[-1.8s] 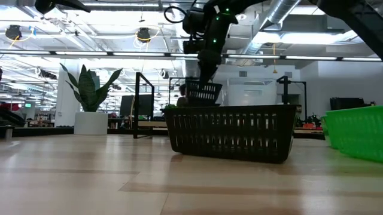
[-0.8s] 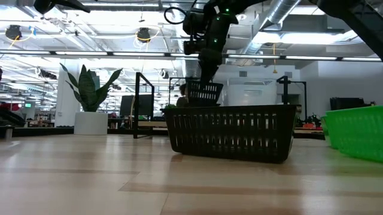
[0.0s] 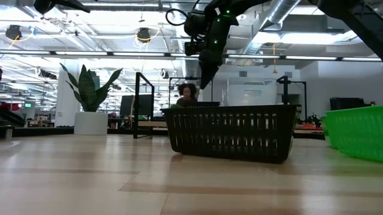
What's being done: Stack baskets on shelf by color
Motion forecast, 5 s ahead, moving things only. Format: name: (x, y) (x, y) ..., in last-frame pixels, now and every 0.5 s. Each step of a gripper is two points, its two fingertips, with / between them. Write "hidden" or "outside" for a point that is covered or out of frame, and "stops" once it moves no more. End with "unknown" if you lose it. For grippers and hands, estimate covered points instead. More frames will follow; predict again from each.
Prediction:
black plastic basket: (231, 133) (231, 133) (231, 133) (231, 133) (215, 100) (199, 67) (200, 53) (201, 75) (203, 90) (204, 93) (203, 99)
robot's left gripper: (92, 13)/(99, 3) (92, 13)/(98, 2) (90, 14)/(96, 3) (87, 18)/(95, 5) (86, 20)/(94, 7) (86, 20)/(94, 7) (86, 20)/(94, 7) (83, 23)/(92, 10) stops
robot's right gripper: (200, 88)/(200, 88) (237, 19)/(233, 31) outside (336, 81)/(298, 89) (318, 143)/(287, 142) (257, 97)/(256, 97) (197, 44)/(197, 44) (199, 81)/(199, 81) (206, 92)/(206, 92) stops

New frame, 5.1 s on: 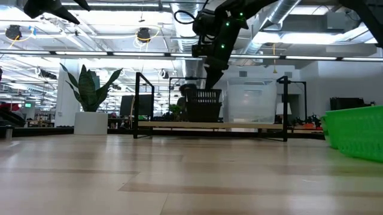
black plastic basket: (203, 100) (203, 102) (203, 104) (203, 107) (203, 110) stops
green plastic basket: (355, 132) (355, 132) (355, 132) (355, 132) (355, 132) (357, 132) (327, 119) (202, 36) (163, 42) (166, 75) (169, 92)
robot's left gripper: (81, 24)/(91, 13) (81, 24)/(91, 13) (79, 26)/(89, 15) (77, 28)/(87, 16) (77, 28)/(87, 17) (77, 28)/(86, 17) (77, 28)/(86, 17) (77, 28)/(86, 17) (76, 28)/(86, 17) (71, 32)/(82, 22) (71, 31)/(82, 22)
robot's right gripper: (205, 92)/(206, 90) (218, 71)/(219, 73) (240, 65)/(242, 69) (282, 76)/(286, 77) (306, 112)/(322, 110) (315, 130)/(331, 129) (306, 123)/(307, 123) outside (164, 37)/(164, 37) (166, 74)/(166, 74) (168, 91)/(168, 91)

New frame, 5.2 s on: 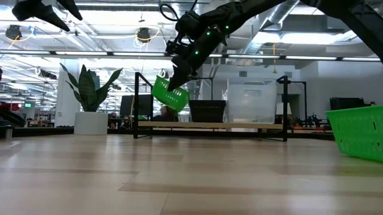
green plastic basket: (170, 94) (168, 112) stops
green plastic basket: (363, 133) (363, 133) (363, 133) (363, 133) (363, 133) (349, 122) (247, 63) (181, 46) (171, 76) (169, 90) (172, 93)
robot's left gripper: (71, 31)/(82, 22) (71, 31)/(82, 22) (71, 31)/(82, 22) (71, 31)/(82, 22) (71, 31)/(81, 21) (69, 33)/(80, 23) (69, 33)/(79, 23) (68, 33)/(79, 24) (66, 34)/(78, 25) stops
robot's right gripper: (167, 89)/(168, 89) (168, 90)/(170, 90) (203, 63)/(211, 68) (293, 42)/(307, 48) (348, 105)/(375, 106) (347, 136)/(350, 135) (214, 31)/(214, 31) (173, 27)/(174, 27) (167, 71)/(167, 71) (164, 89)/(164, 89) (169, 92)/(170, 93)

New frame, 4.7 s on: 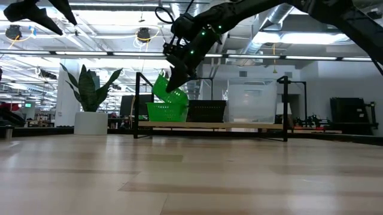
green plastic basket: (170, 92) (173, 94) (172, 105) (171, 110) stops
robot's right gripper: (166, 90)/(166, 90) (170, 93)/(171, 93) (172, 93)/(175, 93) (202, 61)/(211, 65) (328, 43)/(337, 46) outside outside outside outside outside outside

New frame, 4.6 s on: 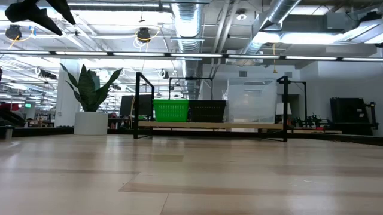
green plastic basket: hidden hidden hidden hidden hidden (171, 77) (173, 83) (174, 92) (172, 99) (171, 105) (170, 108)
robot's left gripper: (64, 35)/(75, 26) (64, 35)/(75, 26) (63, 36)/(75, 26) (64, 35)/(75, 26) (65, 35)/(77, 26) (65, 35)/(78, 26) (65, 35)/(78, 26) (65, 34)/(79, 26) (65, 35)/(79, 26) (65, 35)/(79, 26) (84, 14)/outside
robot's right gripper: outside outside outside outside (213, 35)/(213, 35) (174, 70)/(174, 70) (172, 88)/(172, 88) (173, 92)/(173, 92) (172, 91)/(174, 91) (193, 16)/(196, 21) outside

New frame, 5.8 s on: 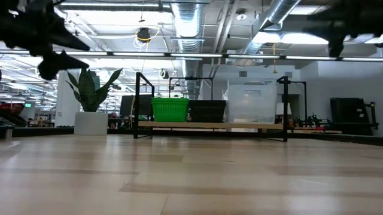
robot's left gripper: (88, 64)/(88, 48) (100, 72)/(99, 57) stops
robot's right gripper: (306, 16)/(302, 29) (297, 39)/(291, 51) (297, 58)/(292, 69) stops

